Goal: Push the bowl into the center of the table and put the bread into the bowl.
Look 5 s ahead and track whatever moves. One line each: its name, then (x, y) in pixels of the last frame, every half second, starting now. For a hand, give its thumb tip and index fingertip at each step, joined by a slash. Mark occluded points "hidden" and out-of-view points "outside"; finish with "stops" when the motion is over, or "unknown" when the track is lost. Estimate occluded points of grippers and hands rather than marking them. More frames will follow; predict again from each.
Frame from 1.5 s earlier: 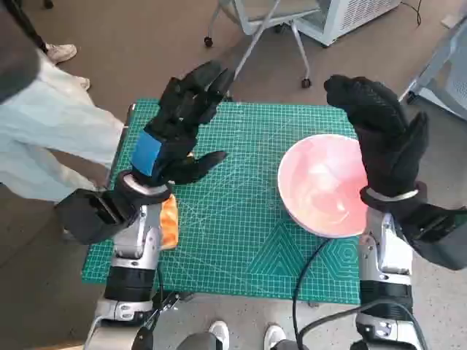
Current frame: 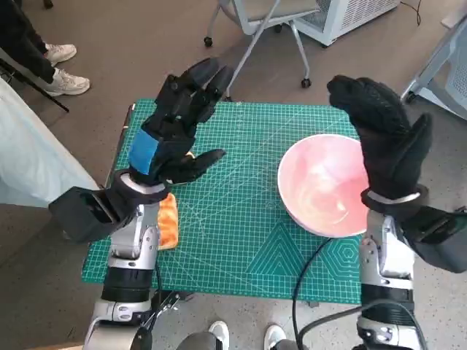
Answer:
pink bowl: (334, 186) (334, 186) (334, 186) (334, 186) (329, 182) (319, 179) (295, 176) (280, 175) (265, 176) (261, 176) (261, 176)
left robot hand: (224, 152)/(231, 69) (218, 151)/(224, 69) (212, 151)/(217, 70) (207, 150)/(210, 70) (202, 151)/(205, 70) (196, 151)/(199, 70) (188, 151)/(189, 72) (181, 153)/(179, 75) (175, 154)/(172, 77) (174, 155)/(170, 76) (177, 154)/(174, 75)
right robot hand: (427, 114)/(330, 85) (440, 129)/(362, 103) (453, 143)/(394, 122) (466, 157)/(426, 140) (438, 155)/(401, 142) (411, 150)/(376, 142) (390, 138)/(354, 131) (375, 131)/(339, 124) (358, 125)/(323, 121) (358, 119)/(323, 115) (366, 114)/(328, 107)

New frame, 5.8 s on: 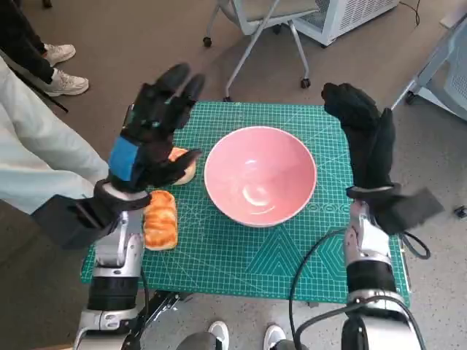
left robot hand: (201, 152)/(202, 76) (220, 152)/(227, 72) (229, 155)/(241, 73) (229, 157)/(241, 73) (216, 165)/(228, 81) (186, 182)/(199, 100) (130, 202)/(162, 135) (114, 218)/(160, 171) (117, 232)/(168, 201) (130, 234)/(181, 208) (142, 235)/(193, 213)
right robot hand: (388, 109)/(325, 87) (389, 117)/(318, 88) (388, 121)/(314, 90) (385, 120)/(310, 89) (380, 117)/(305, 86) stops

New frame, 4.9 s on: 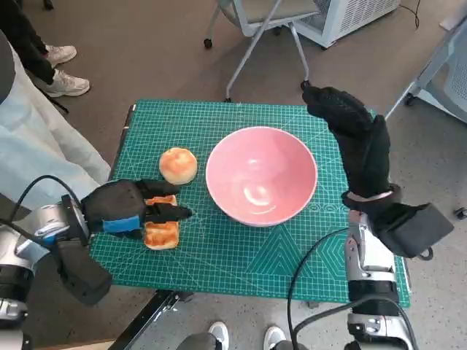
long ridged bread: (161, 219) (161, 219) (162, 220) (159, 222) (153, 225) (156, 209) (165, 181) (187, 155) (231, 146) (246, 151) (258, 159)
left robot hand: (141, 235)/(192, 213) (145, 235)/(196, 215) (149, 236)/(192, 223) (149, 239)/(182, 231) (145, 243)/(177, 234) (148, 229)/(181, 218) (157, 203)/(191, 190) (178, 179)/(213, 164) (220, 170)/(257, 158) (236, 171)/(269, 161) (235, 174)/(277, 155)
right robot hand: (380, 115)/(304, 89) (378, 116)/(304, 91) (376, 117)/(303, 94) (376, 118)/(303, 95) (377, 119)/(302, 96) (377, 119)/(303, 96) (378, 119)/(304, 97) (380, 118)/(305, 96) (384, 119)/(308, 96) (392, 124)/(315, 100) (396, 126)/(319, 100)

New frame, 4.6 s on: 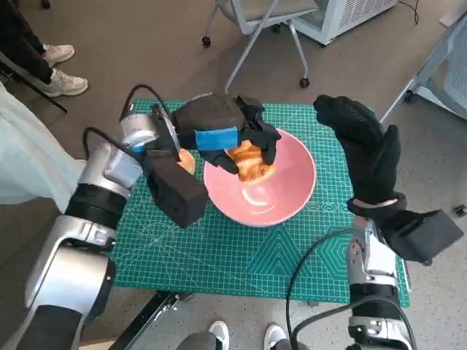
long ridged bread: (248, 152) (261, 161) (270, 170) (264, 181) (259, 192) (257, 196) stops
left robot hand: (237, 171)/(269, 162) (234, 174)/(279, 154) (227, 175)/(281, 145) (201, 170)/(250, 132) (175, 165)/(219, 120) (165, 168)/(206, 122) (165, 177)/(205, 132) (165, 181)/(204, 144) (165, 182)/(203, 154) (164, 181)/(198, 162) (163, 179)/(190, 171)

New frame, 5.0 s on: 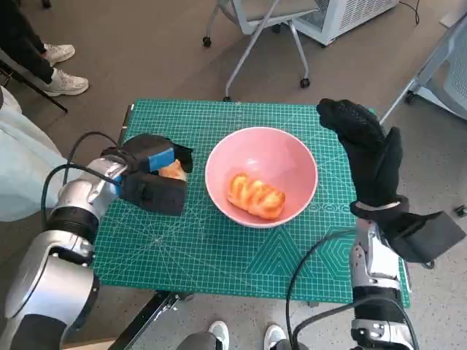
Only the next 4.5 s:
round bread bun: (170, 168) (196, 160) (221, 151) (246, 155) (247, 161) (267, 169) (277, 173) (270, 171) (264, 168) (263, 168)
left robot hand: (163, 179)/(190, 171) (187, 171)/(215, 163) (211, 163)/(240, 155) (236, 167)/(264, 159) (237, 171)/(272, 155) (238, 176)/(279, 149) (235, 178)/(274, 128) (232, 167)/(251, 99) (229, 154)/(230, 77) (226, 149)/(227, 72)
right robot hand: (396, 128)/(320, 104) (393, 127)/(318, 104) (391, 126)/(316, 104) (391, 126)/(315, 104) (396, 128)/(319, 104) (399, 128)/(321, 103) (401, 126)/(322, 99) (408, 123)/(323, 92) (417, 120)/(324, 85) (421, 120)/(326, 82)

